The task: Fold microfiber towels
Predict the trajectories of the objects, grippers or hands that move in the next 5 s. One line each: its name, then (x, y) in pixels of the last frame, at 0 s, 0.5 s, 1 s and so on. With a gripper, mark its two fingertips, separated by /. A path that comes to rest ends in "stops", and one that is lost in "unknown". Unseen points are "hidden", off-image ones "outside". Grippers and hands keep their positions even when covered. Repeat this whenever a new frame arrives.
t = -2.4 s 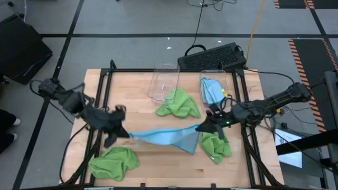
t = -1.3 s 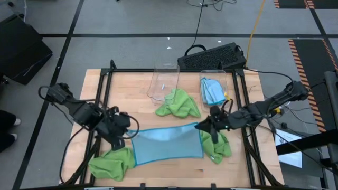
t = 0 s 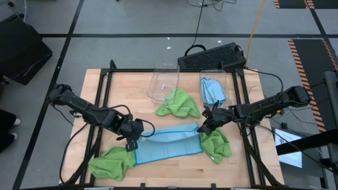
robot's left gripper: (137, 136)/(137, 136) (138, 139)/(138, 139) (135, 137)/(135, 137) (134, 141)/(134, 141) (134, 141)/(134, 141) (136, 142)/(136, 142) (136, 141)/(136, 142) (136, 141)/(136, 142) (136, 142)/(136, 142) (137, 142)/(137, 143) (137, 144)/(137, 145)
robot's right gripper: (196, 131)/(196, 131) (200, 132)/(200, 132) (197, 131)/(197, 131) (198, 134)/(198, 134) (199, 136)/(199, 136) (197, 141)/(198, 141) (196, 143)/(196, 143) (197, 144)/(197, 143) (197, 145)/(198, 144) (198, 146)/(199, 144) (201, 149)/(201, 147)

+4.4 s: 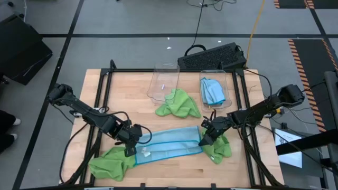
robot's left gripper: (136, 141)/(136, 143) (137, 144)/(137, 145) (140, 140)/(141, 141) (139, 144)/(140, 145) (142, 147)/(143, 147) (138, 154)/(138, 155) (139, 156)/(139, 157) (139, 156)/(139, 157) (138, 156)/(138, 157) (136, 160)/(137, 160) (134, 168)/(134, 169)
robot's right gripper: (198, 146)/(199, 144) (200, 147)/(200, 146) (197, 142)/(198, 142) (196, 131)/(198, 131) (193, 126)/(195, 126) (193, 128)/(195, 128) (195, 129)/(197, 129) (197, 135)/(197, 135) (196, 142)/(196, 142) (200, 150)/(200, 149) (203, 157)/(203, 156)

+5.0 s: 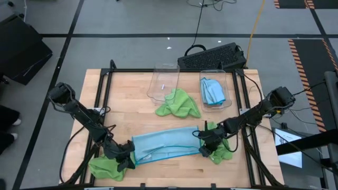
robot's left gripper: (134, 168)/(134, 169) (148, 148)/(148, 148) (158, 146)/(158, 146) (159, 155)/(159, 155) (157, 149)/(157, 149) (156, 145)/(156, 145) (159, 152)/(160, 152) (157, 159)/(157, 159) (159, 164)/(159, 165) (155, 156)/(155, 157) (135, 138)/(138, 142)
robot's right gripper: (203, 157)/(203, 156) (196, 142)/(197, 141) (183, 126)/(184, 126) (178, 124)/(178, 124) (179, 121)/(180, 121) (181, 125)/(182, 125) (177, 131)/(178, 131) (177, 134)/(178, 134) (180, 144)/(180, 144) (186, 138)/(186, 138) (185, 132)/(185, 132)

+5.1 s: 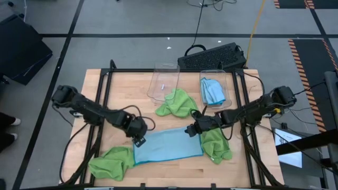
robot's left gripper: (135, 135)/(139, 140) (132, 132)/(136, 138) (130, 134)/(133, 139) (133, 136)/(134, 140) (133, 143)/(133, 143) (138, 145)/(138, 145) stops
robot's right gripper: (185, 131)/(185, 131) (184, 128)/(184, 128) (184, 127)/(185, 127) (184, 126)/(184, 126) (184, 126)/(184, 126) (181, 126)/(181, 126) (173, 131)/(174, 130) (153, 156)/(155, 150) (143, 170)/(142, 161) (143, 173)/(141, 163) (142, 170)/(138, 160)

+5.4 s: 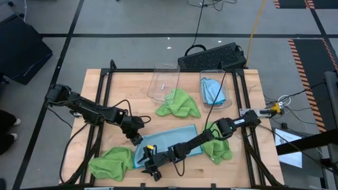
light blue microfiber towel: (167, 147) (167, 147) (167, 146) (164, 144) (160, 132) (156, 118) (153, 109) (155, 122) (157, 134) (158, 137) (157, 131)
robot's left gripper: (139, 143)/(139, 143) (139, 142)/(139, 143) (140, 142)/(140, 142) (140, 139)/(140, 139) (134, 115)/(134, 115) (128, 87)/(128, 87) (132, 103)/(132, 103) (137, 129)/(137, 129) (144, 127)/(144, 127) (154, 117)/(154, 117) (156, 111)/(156, 111)
robot's right gripper: (141, 171)/(138, 163) (142, 165)/(141, 159) (144, 164)/(144, 164) (144, 160)/(144, 159) (145, 137)/(145, 136) (147, 101)/(147, 101) (155, 113)/(155, 113) (155, 133)/(155, 133) (161, 144)/(161, 143) (175, 149)/(177, 143) (160, 143)/(162, 140)

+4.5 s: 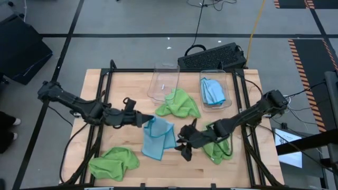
light blue microfiber towel: (158, 137) (157, 131) (160, 123) (159, 127) (151, 138) (145, 144) (139, 148) (138, 150) (143, 147) (152, 132) (154, 116)
robot's left gripper: (154, 117)/(154, 117) (156, 111)/(156, 111) (158, 107)/(158, 107) (148, 121)/(148, 121) (135, 138)/(135, 138) (124, 139)/(124, 140) (126, 151)/(126, 151) (126, 155)/(126, 155) (134, 143)/(134, 143) (148, 126)/(148, 126) (154, 89)/(154, 89)
robot's right gripper: (175, 149)/(177, 143) (160, 143)/(162, 140) (152, 139)/(153, 138) (164, 134)/(167, 131) (166, 126)/(167, 121) (153, 123)/(153, 116) (141, 138)/(136, 132) (139, 146)/(131, 140) (145, 141)/(140, 139) (158, 127)/(154, 120) (171, 103)/(173, 91)

